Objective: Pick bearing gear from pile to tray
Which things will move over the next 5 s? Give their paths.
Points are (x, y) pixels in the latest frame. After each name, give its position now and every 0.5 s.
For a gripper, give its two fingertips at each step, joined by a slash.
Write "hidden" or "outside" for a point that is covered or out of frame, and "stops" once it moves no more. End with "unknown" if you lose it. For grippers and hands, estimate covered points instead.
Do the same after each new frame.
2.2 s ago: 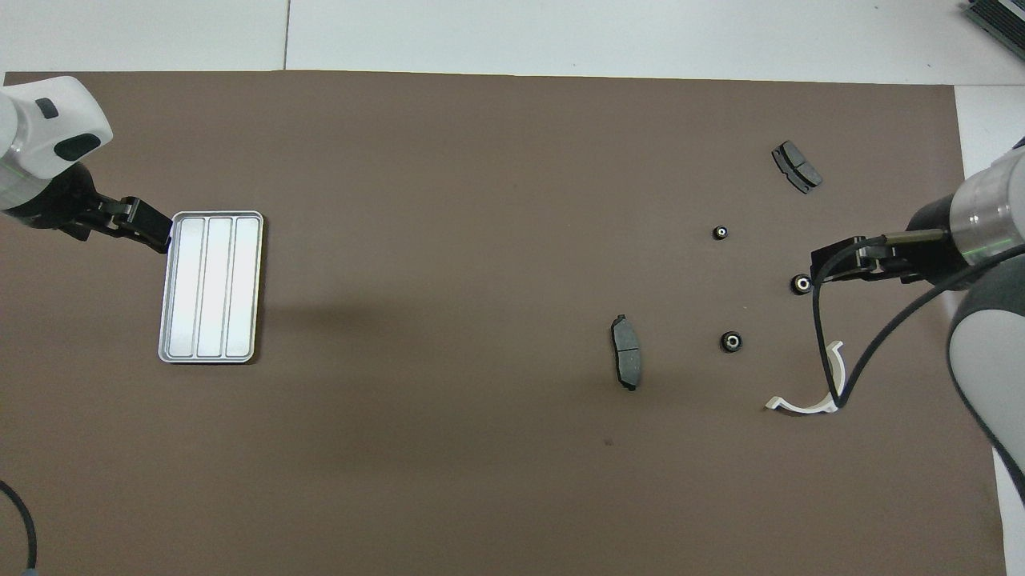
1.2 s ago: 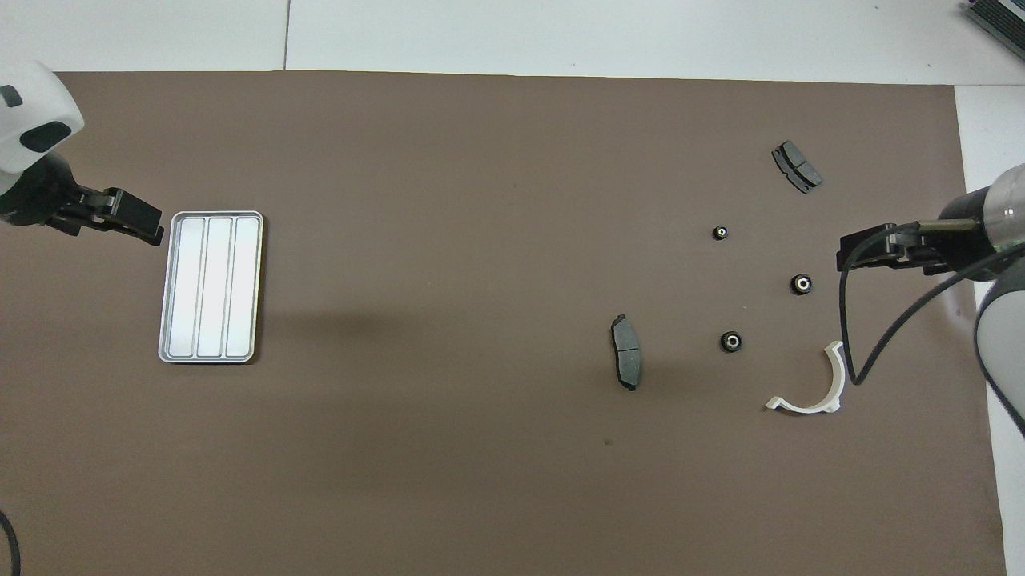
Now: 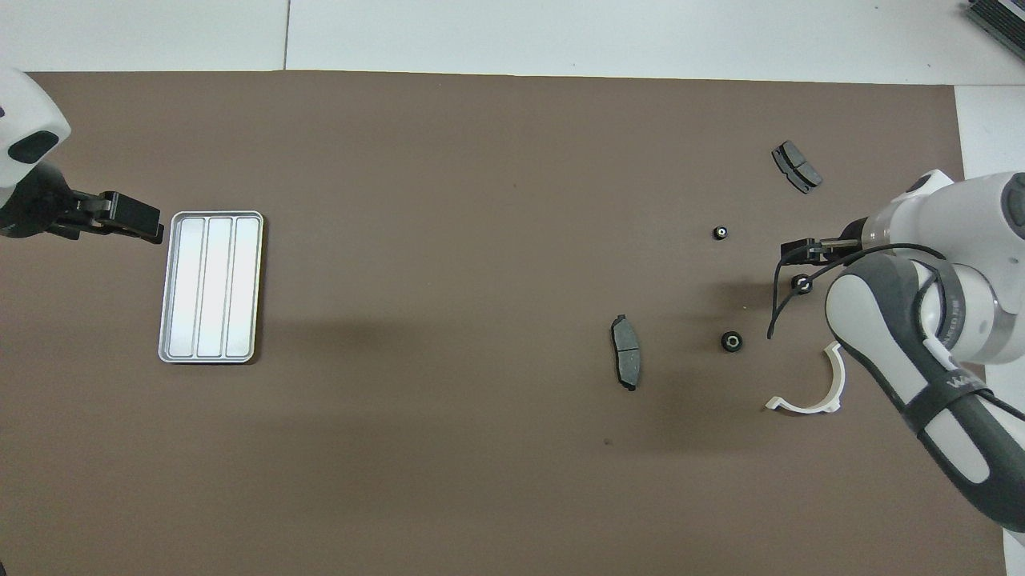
black bearing gear: (801, 285) (801, 285) (801, 285) (800, 284) (798, 282) (738, 268) (611, 266) hidden hidden hidden hidden
robot's left gripper: (152, 232)/(73, 229) (155, 232)/(77, 229) (156, 234)/(77, 230) (156, 235)/(78, 232) (157, 240)/(79, 237) (157, 241)/(79, 238) (149, 240)/(69, 237) (147, 240)/(66, 236) (145, 239)/(64, 236) (150, 250)/(70, 247) (166, 248)/(87, 248)
robot's right gripper: (844, 258)/(786, 258) (831, 269)/(776, 268) (826, 274)/(774, 273) (810, 274)/(787, 273) (806, 269)/(789, 269) (747, 256)/(729, 254) (625, 257)/(608, 251) (539, 261)/(523, 253) (483, 293)/(467, 286) (488, 317)/(468, 309) (543, 303)/(489, 282)

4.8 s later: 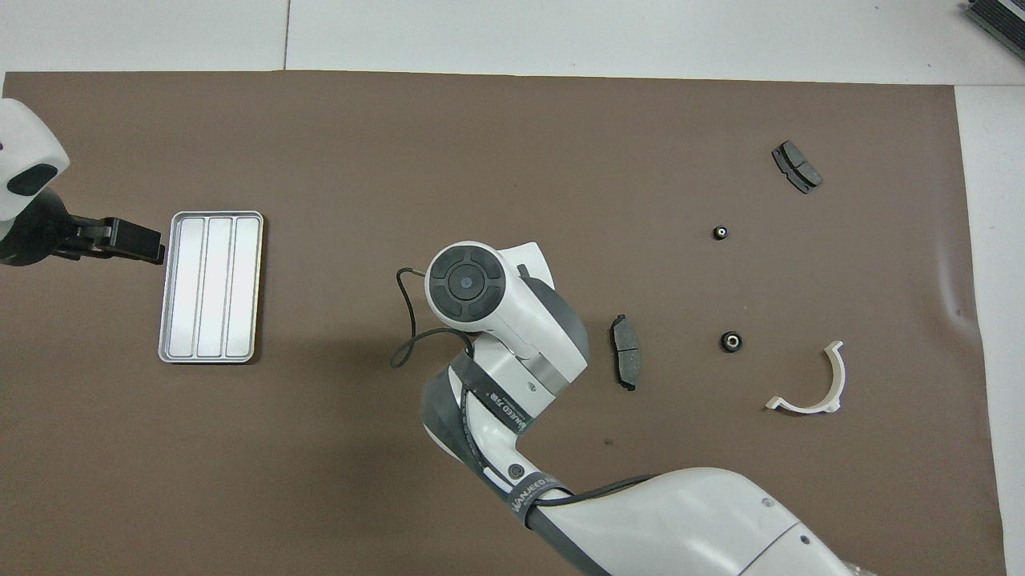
black bearing gear: hidden (469, 325) (469, 325) (469, 325) hidden hidden hidden hidden hidden hidden (308, 248)
robot's left gripper: (154, 252)/(74, 249) (277, 241)/(203, 246) (422, 253)/(356, 259) (485, 276)/(427, 282) (496, 308)/(443, 311) (494, 310)/(453, 312) (489, 309)/(453, 311) (481, 312)/(455, 313) (477, 311)/(458, 313) (460, 298)/(440, 300) (315, 230)/(295, 235)
robot's right gripper: (509, 309)/(464, 290) (626, 306)/(568, 291) (706, 319)/(647, 314) (745, 332)/(688, 331) (757, 338)/(701, 335) (748, 344)/(716, 343) (742, 340)/(721, 339) (744, 318)/(723, 317) (732, 307)/(710, 306) (716, 299)/(694, 297) (637, 301)/(615, 295)

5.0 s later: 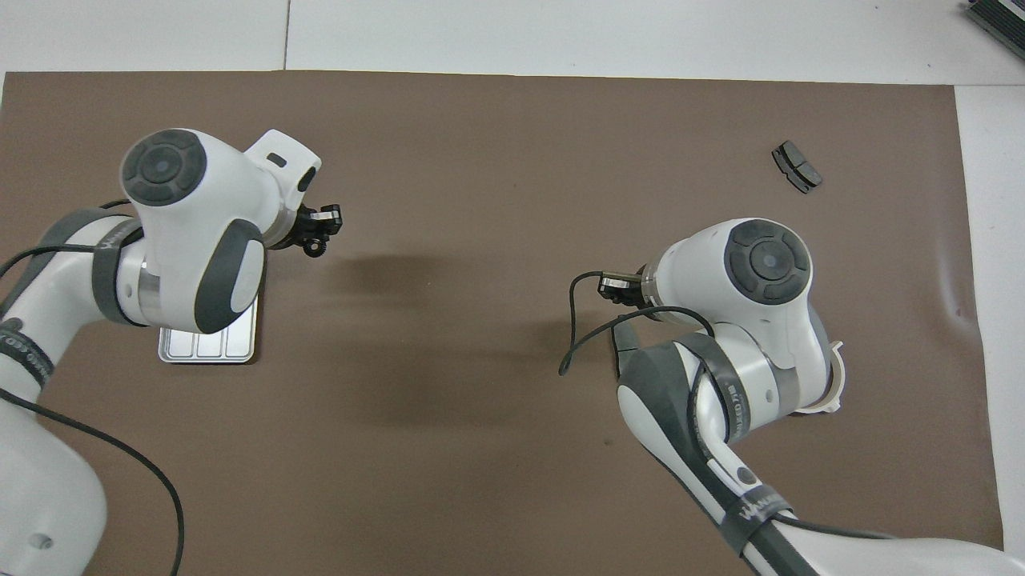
black bearing gear: (314, 246) (217, 268) (221, 274) hidden hidden (223, 275) stops
robot's left gripper: (325, 232)/(305, 236) (219, 252)/(200, 255) (233, 240)/(200, 244) (321, 211)/(289, 222) (421, 215)/(395, 225) (481, 259)/(455, 264) (495, 293)/(469, 296) (500, 312)/(474, 313) (499, 319)/(473, 320) (497, 320)/(476, 321) (480, 299)/(459, 300)
robot's right gripper: (643, 301)/(621, 296) (548, 300)/(527, 292) (488, 320)/(469, 311) (502, 320)/(468, 304) (602, 282)/(548, 264) (701, 252)/(644, 245) (751, 232)/(697, 225) (745, 231)/(703, 224) (737, 234)/(705, 228) (735, 234)/(713, 230) (731, 235)/(715, 231)

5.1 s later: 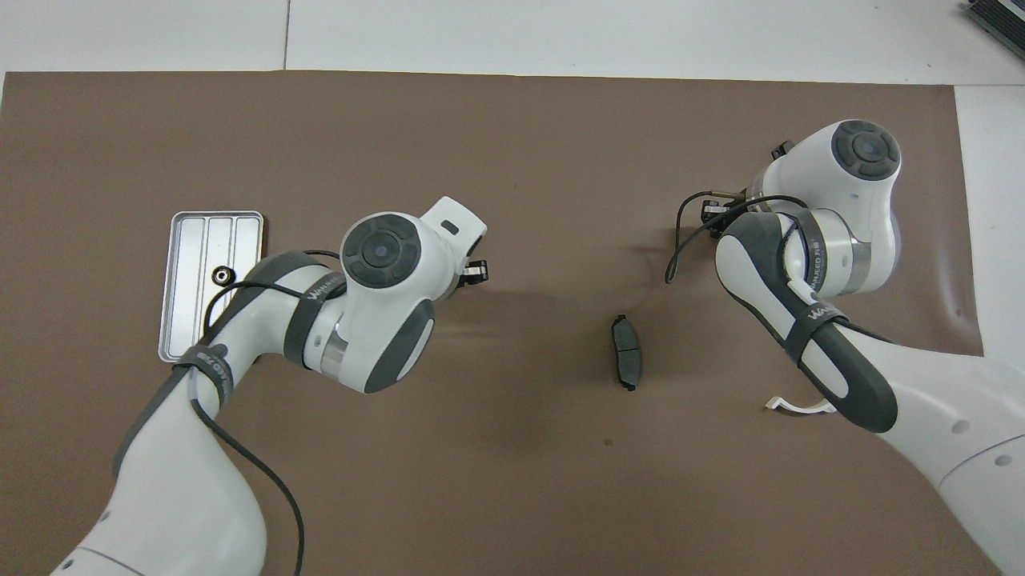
black bearing gear: hidden (292, 229) (206, 259) (187, 275) (189, 277) hidden hidden (189, 277) stops
robot's left gripper: (458, 276)/(437, 280) (310, 223)/(289, 228) (202, 252)/(181, 253) (194, 273)/(168, 272) (226, 244)/(175, 246) (370, 231)/(321, 242) (459, 233)/(413, 242) (496, 251)/(456, 256) (516, 279)/(478, 280) (513, 293)/(482, 293) (508, 296)/(484, 296)
robot's right gripper: (730, 233)/(716, 231) (711, 219)/(697, 216) (596, 253)/(582, 248) (511, 292)/(498, 287) (514, 305)/(485, 294) (578, 271)/(525, 249) (708, 255)/(648, 236) (834, 247)/(762, 236) (924, 243)/(838, 243) (930, 262)/(843, 266) (924, 269)/(837, 274)

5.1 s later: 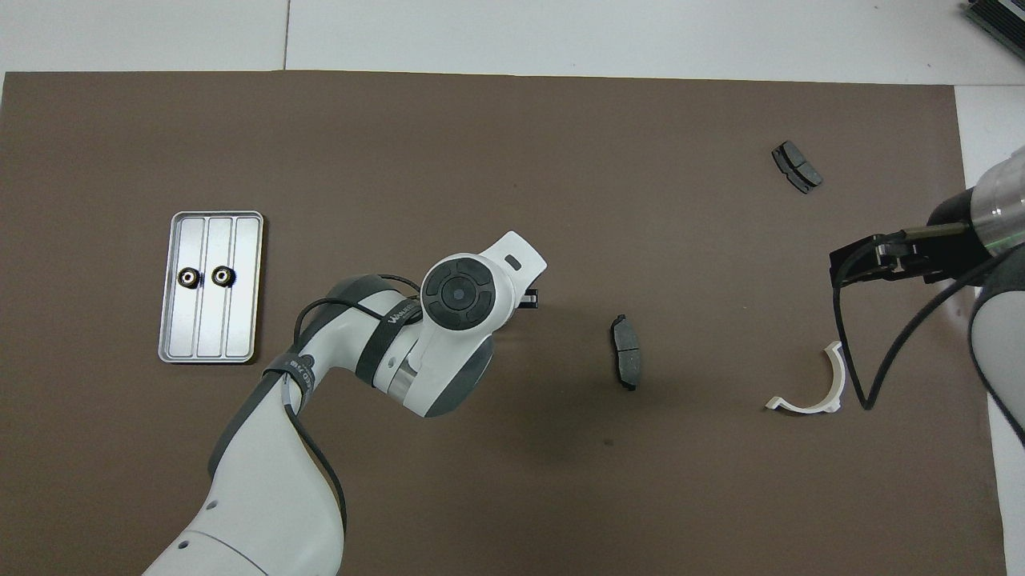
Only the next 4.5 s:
small black bearing gear: hidden hidden hidden (242, 256) (226, 280) (204, 311) stops
robot's left gripper: (507, 296)/(484, 296) (501, 296)/(486, 296) (439, 246)/(424, 249) (285, 226)/(269, 228) (222, 288)/(207, 287) (212, 303)/(181, 299) (186, 280)/(122, 272) (129, 277)/(51, 274) (91, 277)/(3, 272) (93, 271)/(4, 266)
robot's right gripper: (925, 273)/(838, 278) (938, 282)/(849, 280) stops

